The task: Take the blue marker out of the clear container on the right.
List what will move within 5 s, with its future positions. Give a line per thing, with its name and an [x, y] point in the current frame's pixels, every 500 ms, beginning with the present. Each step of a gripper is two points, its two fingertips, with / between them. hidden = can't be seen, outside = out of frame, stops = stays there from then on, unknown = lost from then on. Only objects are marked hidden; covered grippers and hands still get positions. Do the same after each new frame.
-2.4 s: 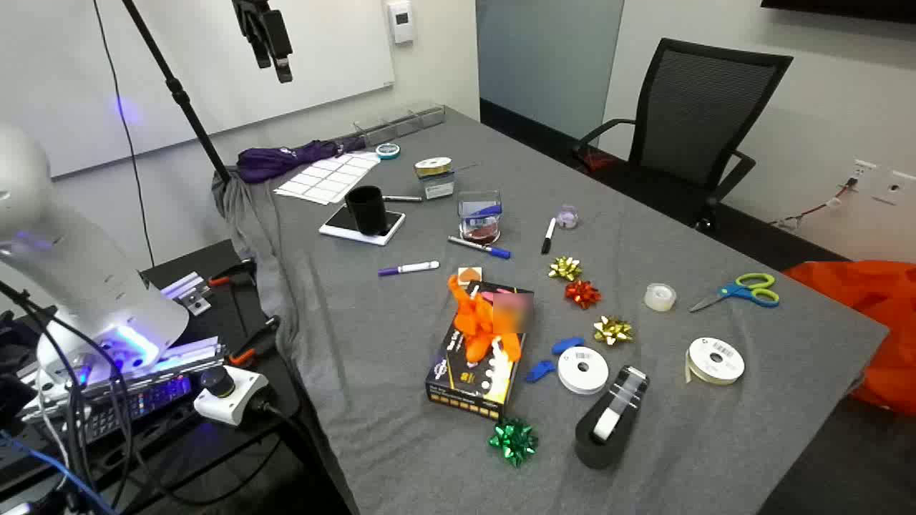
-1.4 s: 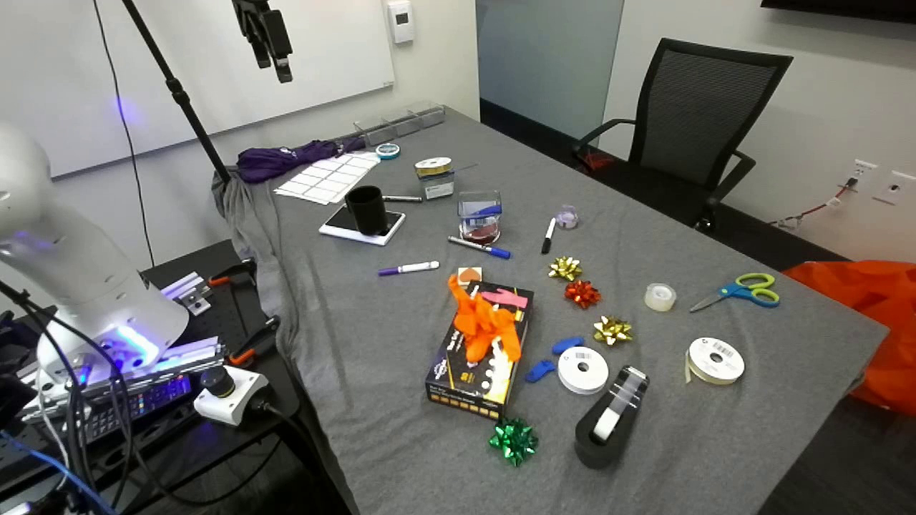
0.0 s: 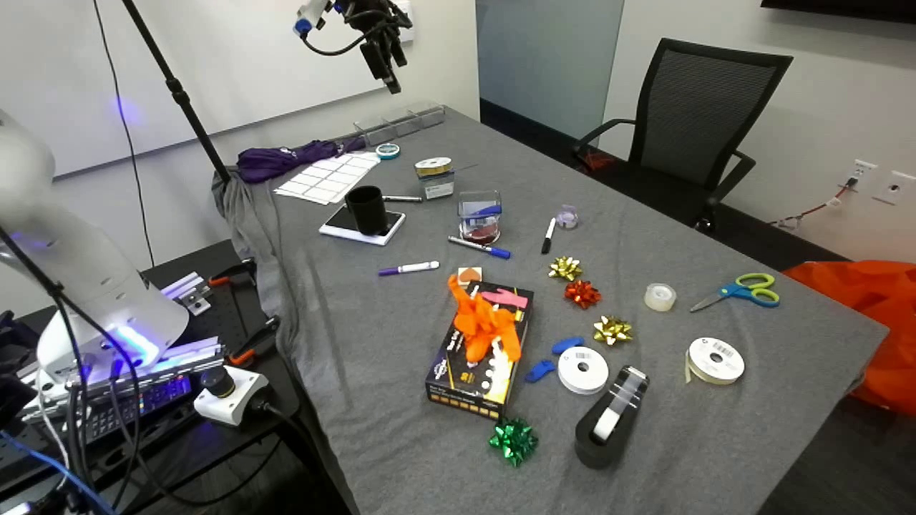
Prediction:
gripper: [398, 89]/[403, 64] [399, 95]/[410, 72] [402, 122]/[426, 105] [418, 132]/[444, 116] [436, 138]/[463, 122] [439, 145]/[467, 129] [464, 173]/[485, 162] [478, 190]/[496, 180] [489, 207]/[504, 197] [493, 214]/[507, 202] [497, 216]/[504, 209]

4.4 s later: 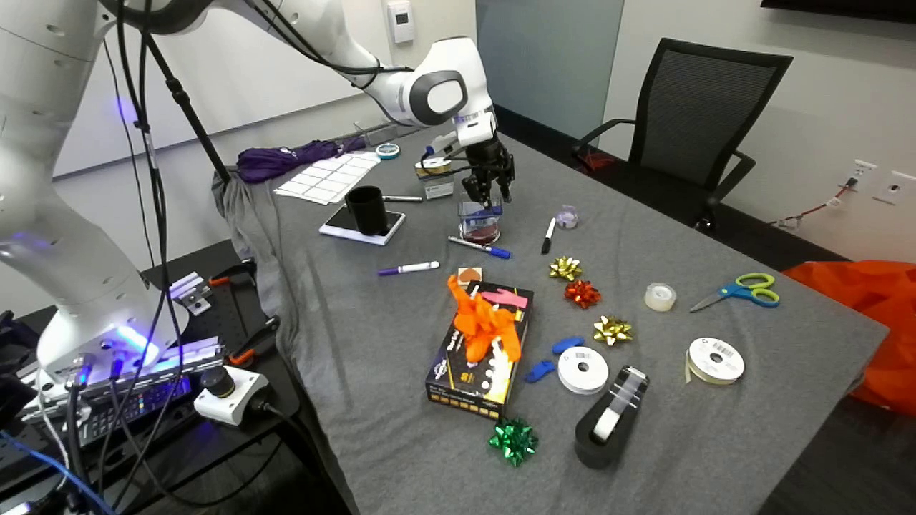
thick blue marker: [482, 213] [479, 213] [479, 209] [478, 206] [475, 201] [466, 193] [451, 215] [435, 237] [432, 262] [438, 290] [436, 306]
gripper: [492, 213]/[507, 201] [496, 217]/[505, 208] [498, 213]/[501, 209] [499, 209]/[502, 206] [495, 204]/[498, 201] [486, 187]/[489, 183] [469, 156]/[473, 153] [463, 207]/[467, 205] [458, 269]/[460, 267] [474, 280]/[475, 277] [487, 294]/[492, 279]

